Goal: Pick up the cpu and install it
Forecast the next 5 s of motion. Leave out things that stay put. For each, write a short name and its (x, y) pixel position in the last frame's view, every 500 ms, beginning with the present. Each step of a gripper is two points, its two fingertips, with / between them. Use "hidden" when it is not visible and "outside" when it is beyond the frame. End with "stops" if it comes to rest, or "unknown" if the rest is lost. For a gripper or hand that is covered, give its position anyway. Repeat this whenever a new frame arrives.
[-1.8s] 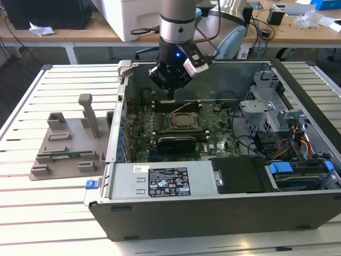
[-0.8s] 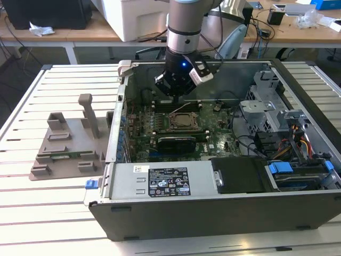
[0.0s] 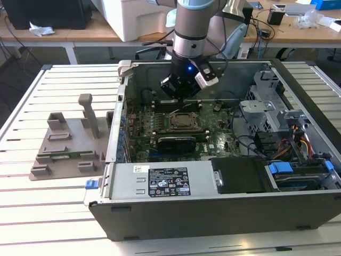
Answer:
gripper: (180, 108)/(179, 108) (183, 108)/(183, 109) (186, 110)/(186, 110) (187, 111)/(187, 111) (187, 112)/(187, 112) (188, 112)/(187, 112) (188, 110)/(188, 110) (188, 110)/(188, 110) (189, 115)/(189, 115) (190, 118)/(190, 118) (191, 111)/(191, 111)

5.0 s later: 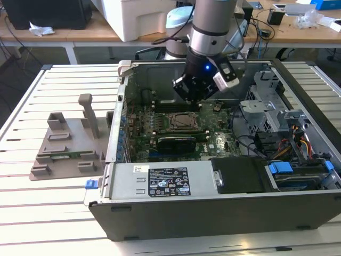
gripper: (191, 111)/(191, 111) (192, 105)/(192, 105) (192, 105)/(192, 105) (192, 105)/(192, 105) (192, 109)/(192, 109) (193, 115)/(193, 115) (193, 118)/(193, 118) (192, 118)/(192, 118) (191, 122)/(191, 122) (184, 126)/(184, 126) (180, 127)/(180, 127)

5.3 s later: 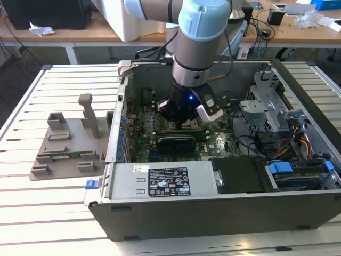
gripper: (178, 128)/(178, 128) (175, 128)/(175, 128) (173, 128)/(173, 128) (171, 130)/(171, 130) (168, 130)/(168, 130) (167, 129)/(167, 129) (167, 130)/(167, 130) (167, 127)/(167, 127) (173, 123)/(173, 123) (182, 122)/(181, 122) (185, 124)/(185, 124)

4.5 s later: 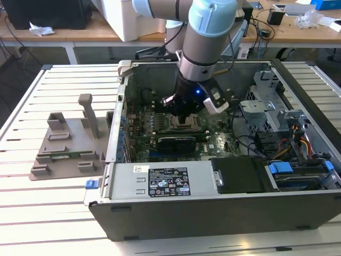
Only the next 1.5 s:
gripper: (182, 122)/(181, 122) (185, 124)/(185, 124) (186, 118)/(185, 118) (186, 114)/(186, 114)

